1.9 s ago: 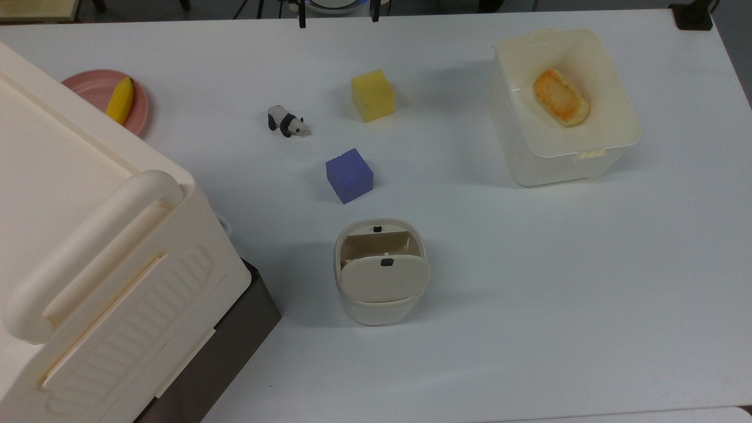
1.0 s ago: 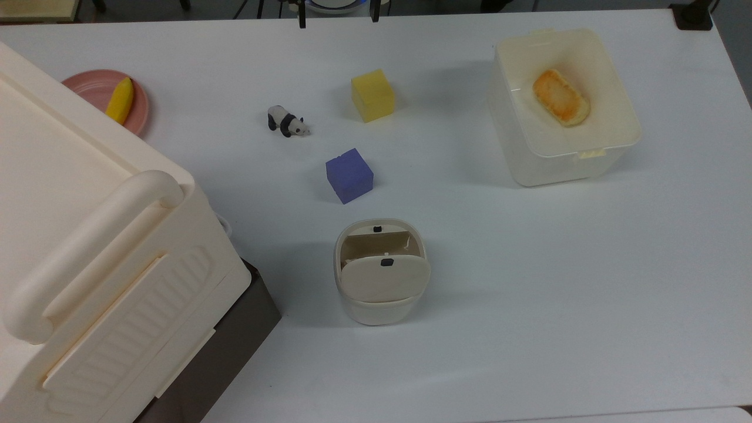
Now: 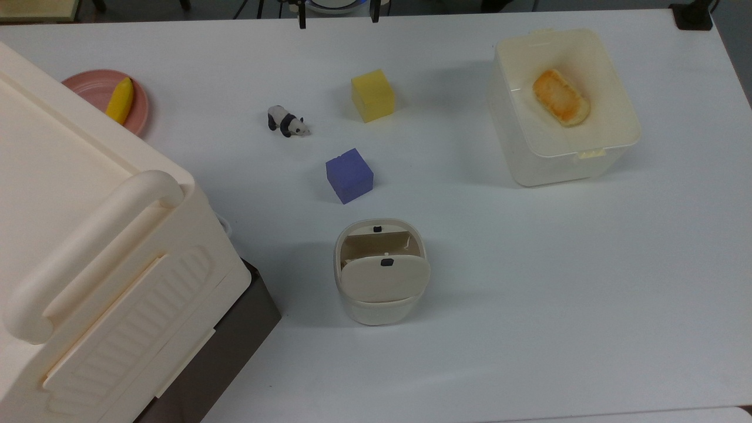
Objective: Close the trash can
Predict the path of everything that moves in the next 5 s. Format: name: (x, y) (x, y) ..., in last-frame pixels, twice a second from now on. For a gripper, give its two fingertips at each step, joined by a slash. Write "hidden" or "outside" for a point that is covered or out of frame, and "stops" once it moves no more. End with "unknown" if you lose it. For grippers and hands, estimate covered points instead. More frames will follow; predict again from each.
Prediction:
gripper: (306, 27)/(371, 21) (306, 27)/(371, 21) (305, 27)/(371, 21) (313, 32)/(363, 27) (336, 35)/(337, 35) (339, 53)/(340, 53) (338, 152)/(339, 152) (336, 218)/(337, 218) (350, 244)/(351, 244) (368, 256)/(368, 256) (381, 264)/(381, 264)

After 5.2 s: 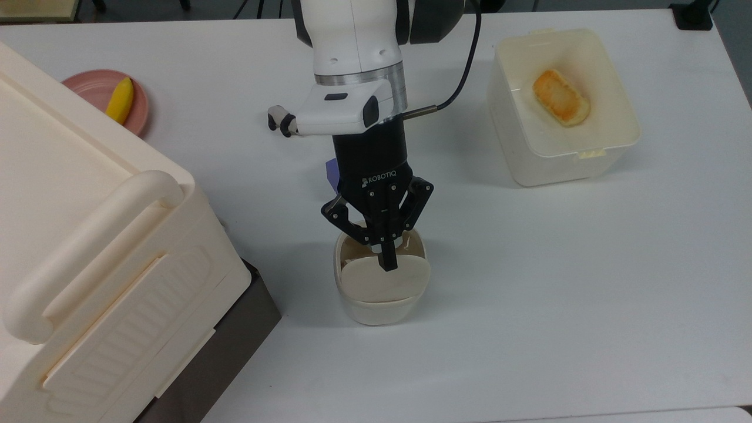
gripper: (388, 268)/(389, 268) (383, 276)/(383, 276) (385, 281)/(385, 281) (388, 281)/(389, 281) (389, 278)/(389, 277) (391, 270)/(392, 270) (388, 250)/(388, 250) (372, 243)/(373, 243) (374, 243)/(374, 243) (375, 240)/(375, 240) (375, 235)/(376, 235)

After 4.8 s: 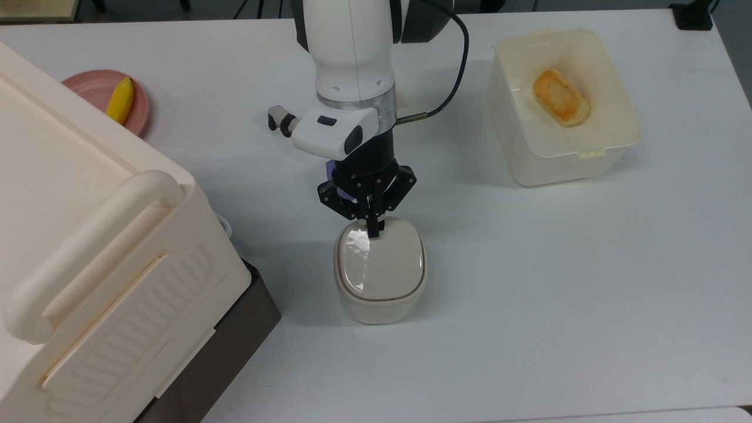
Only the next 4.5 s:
gripper: (374, 236)/(375, 236) (375, 234)/(376, 234) (374, 233)/(375, 233) (374, 233)/(375, 233) (365, 218)/(365, 218) (342, 110)/(343, 110) (364, 32)/(372, 32) (327, 9)/(371, 9) (313, 4)/(383, 5) (312, 8)/(382, 9)

